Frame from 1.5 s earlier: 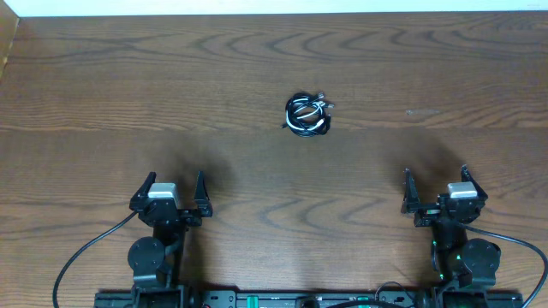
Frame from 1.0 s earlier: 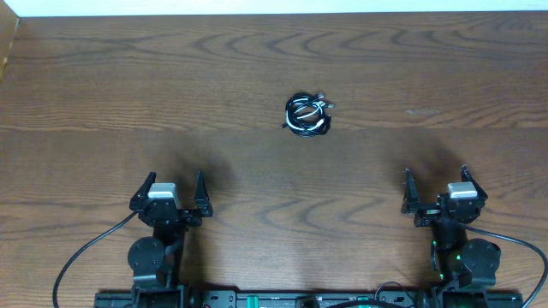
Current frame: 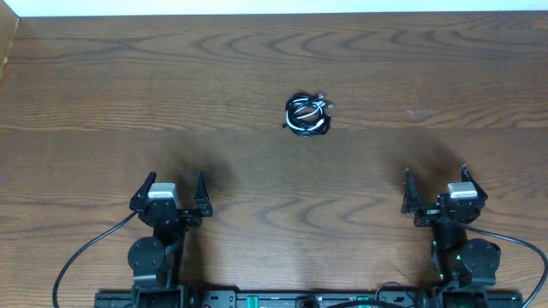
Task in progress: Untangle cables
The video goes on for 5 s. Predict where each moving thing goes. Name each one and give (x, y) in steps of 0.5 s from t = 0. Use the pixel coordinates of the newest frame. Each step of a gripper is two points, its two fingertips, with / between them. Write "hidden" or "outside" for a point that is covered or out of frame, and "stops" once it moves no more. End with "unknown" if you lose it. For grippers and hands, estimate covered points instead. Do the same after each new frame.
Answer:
robot's left gripper: (159, 173)/(203, 174) (159, 172)/(204, 173) (188, 159)/(232, 182) (179, 130)/(228, 159) (227, 104)/(251, 120) (251, 122)/(286, 123) (263, 98)/(296, 94) (287, 109)/(308, 101) (290, 115)/(302, 110) (288, 114)/(303, 107) (285, 105)/(301, 98)
robot's right gripper: (409, 173)/(459, 169) (409, 173)/(459, 169) (385, 182)/(426, 162) (404, 176)/(455, 151) (384, 137)/(423, 114) (357, 129)/(396, 131) (340, 124)/(375, 132) (337, 124)/(372, 133) (330, 124)/(366, 132) (325, 125)/(360, 132) (319, 122)/(354, 127)

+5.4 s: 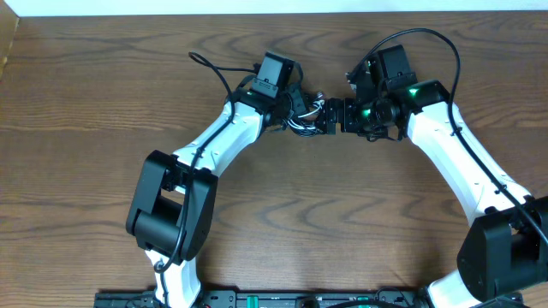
white cable: (306, 114) (306, 114) (306, 114) (306, 114) (306, 114) (306, 114) (308, 114) (312, 114) (310, 111) (313, 106) (316, 101)
thin black cable: (305, 115) (305, 115) (305, 115) (305, 115) (305, 115) (305, 115) (307, 115) (311, 115) (307, 112) (312, 107) (317, 100)
black cable with silver USB plug: (307, 115) (307, 115) (307, 115) (307, 115) (307, 115) (308, 115) (310, 115) (314, 116) (311, 119) (319, 119) (329, 121)
robot's left gripper: (290, 107)/(306, 101) (291, 105)/(304, 99) (291, 105)/(304, 100) (291, 107)/(303, 102) (294, 109)/(306, 104) (291, 112)/(303, 107) (293, 112)/(299, 109) (299, 111)/(301, 110) (311, 92)/(312, 92) (322, 89)/(324, 89) (339, 81)/(340, 81)
robot's right gripper: (316, 123)/(351, 127) (316, 123)/(351, 127) (316, 122)/(351, 126) (316, 122)/(351, 126) (316, 122)/(351, 126) (316, 123)/(351, 127) (316, 122)/(351, 127) (320, 122)/(356, 127) (327, 121)/(364, 127) (329, 109)/(366, 117) (329, 115)/(364, 126)

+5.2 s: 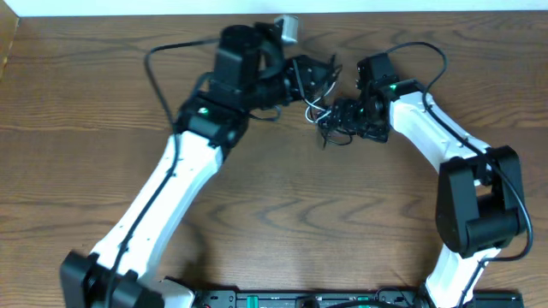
white cable: (317, 99) (308, 108) (308, 118) (323, 127) (329, 131) (328, 131) (326, 125) (333, 114) (335, 83) (330, 77) (346, 127)
thin black cable: (319, 96) (290, 109) (275, 120) (278, 128) (277, 134) (273, 141) (271, 140) (282, 142) (298, 139) (295, 138) (295, 150)
black cable with silver USB plug: (333, 122) (323, 128) (323, 132) (337, 134) (342, 134) (343, 135) (340, 123) (346, 96) (352, 61) (344, 52) (367, 98)
robot's left gripper: (332, 70)/(334, 70) (259, 72)/(260, 71) (224, 102)/(226, 101) (223, 128)/(224, 127) (218, 137)/(231, 129) (214, 139)/(234, 127) (214, 139)/(234, 127) (217, 139)/(234, 129) (241, 140)/(259, 132) stops
robot's right gripper: (330, 123)/(362, 133) (348, 134)/(348, 134) (345, 107)/(345, 107) (388, 66)/(388, 66) (360, 87)/(398, 100) (336, 122)/(359, 129) (330, 124)/(330, 124) (347, 44)/(347, 44) (351, 28)/(351, 28) outside outside

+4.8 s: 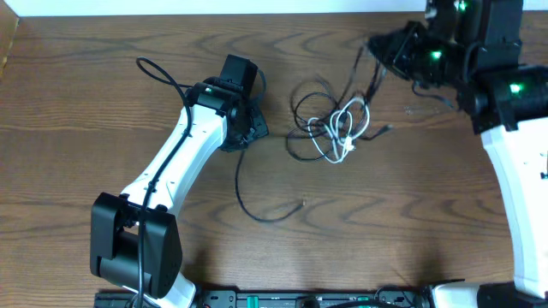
white cable: (342, 131) (354, 121) (362, 149) (366, 162) (366, 162) (371, 148) (377, 106) (350, 85) (310, 102) (310, 111) (311, 114)
thin black cable: (295, 151) (295, 148) (313, 156) (322, 159) (322, 159) (324, 156) (336, 142) (335, 131) (319, 144) (322, 156) (322, 157)
black cable with silver USB plug: (358, 98) (381, 98) (382, 151) (383, 175) (380, 175) (381, 158) (389, 107) (375, 61) (353, 51) (381, 52) (384, 60)
robot's left gripper: (243, 140)/(261, 132) (243, 139)/(261, 131) (243, 140)/(261, 132) (243, 140)/(262, 132) (244, 137)/(262, 129) (244, 137)/(262, 129) (245, 141)/(263, 133) (263, 146)/(280, 139) (281, 147)/(298, 143) (282, 146)/(299, 142) (286, 115)/(301, 106)
robot's right gripper: (369, 40)/(369, 40) (406, 63)/(411, 66) (380, 55)/(422, 72) (346, 133)/(381, 138) (358, 157)/(383, 160) (373, 146)/(373, 146) (395, 28)/(395, 28) outside outside outside (462, 21)/(462, 21)

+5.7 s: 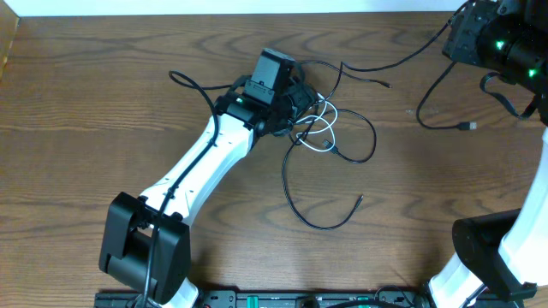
white cable: (312, 118) (312, 118) (312, 118) (312, 118) (312, 118) (312, 118) (312, 120) (312, 121) (306, 110) (301, 102) (296, 104)
thin black cable: (323, 158) (323, 158) (323, 158) (323, 158) (323, 158) (323, 158) (323, 158) (323, 158) (321, 149) (319, 141) (315, 139)
black cable with silver USB plug: (387, 70) (387, 70) (387, 70) (387, 70) (387, 70) (385, 76) (379, 91) (372, 105) (362, 102) (351, 103) (346, 113)
robot's left gripper: (294, 116)/(315, 95) (296, 114)/(314, 89) (306, 120)/(324, 96) (309, 115)/(321, 98) (310, 112)/(317, 100) (316, 110)/(323, 100) (319, 106)/(320, 103) (328, 92)/(329, 91) (351, 26)/(351, 25) outside outside
robot's right gripper: (459, 21)/(459, 21) (459, 21)/(459, 21) (459, 20)/(459, 20) (459, 21)/(459, 21) (459, 21)/(459, 21) (458, 21)/(458, 21) (458, 22)/(458, 22) (464, 18)/(473, 21) (460, 15)/(486, 22) (372, 49)/(421, 27) (332, 83)/(361, 42)

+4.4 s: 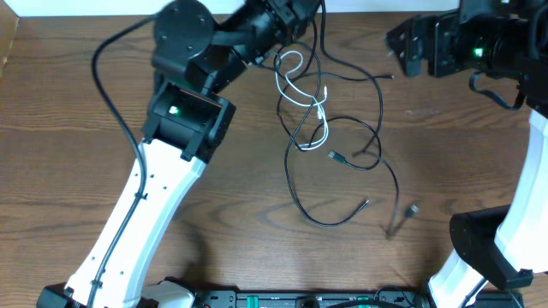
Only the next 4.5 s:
white cable: (302, 101) (296, 104) (297, 103) (296, 104) (295, 105) (295, 112) (297, 127) (303, 132) (307, 134) (307, 134)
thin black cable: (320, 141) (315, 139) (315, 139) (315, 139) (315, 140) (314, 146) (316, 160) (318, 164) stops
black cable with silver USB plug: (353, 100) (346, 113) (346, 113) (346, 113) (346, 113) (345, 113) (343, 110) (330, 114) (327, 128) (329, 129)
robot's left gripper: outside outside outside outside outside outside (264, 34)/(275, 21) (239, 75)/(269, 58) (235, 113)/(265, 99) (246, 118)/(275, 106)
robot's right gripper: (386, 39)/(439, 25) (338, 77)/(371, 38) (323, 81)/(335, 62) (320, 72)/(332, 48) (306, 68)/(314, 50) (318, 53)/(318, 53) (341, 33)/(341, 33) outside outside outside

